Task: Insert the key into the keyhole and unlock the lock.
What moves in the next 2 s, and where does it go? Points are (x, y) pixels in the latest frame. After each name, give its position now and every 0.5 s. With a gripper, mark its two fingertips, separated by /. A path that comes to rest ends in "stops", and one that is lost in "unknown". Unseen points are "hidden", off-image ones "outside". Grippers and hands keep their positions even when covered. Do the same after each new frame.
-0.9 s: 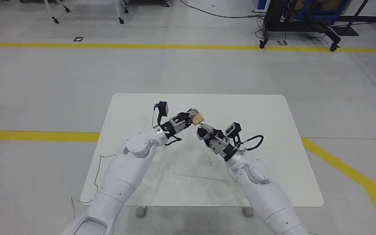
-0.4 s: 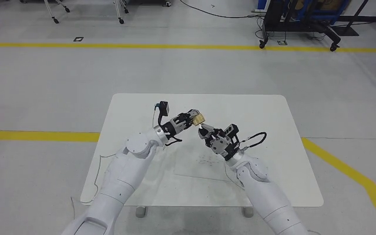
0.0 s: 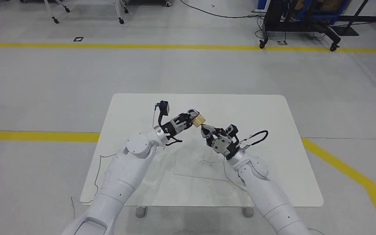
brass padlock: (197, 119) (198, 119) (194, 125) (203, 153) (201, 153)
small silver key: (202, 125) (203, 126) (195, 134) (208, 160) (207, 159)
robot's left gripper: (200, 112)/(200, 112) (199, 109)/(199, 109) (197, 115)/(197, 115) (203, 147)/(203, 147) (194, 145)/(211, 143)
robot's right gripper: (202, 124)/(202, 125) (203, 125)/(203, 125) (226, 118)/(208, 136) (261, 117)/(243, 132) (261, 117)/(243, 132)

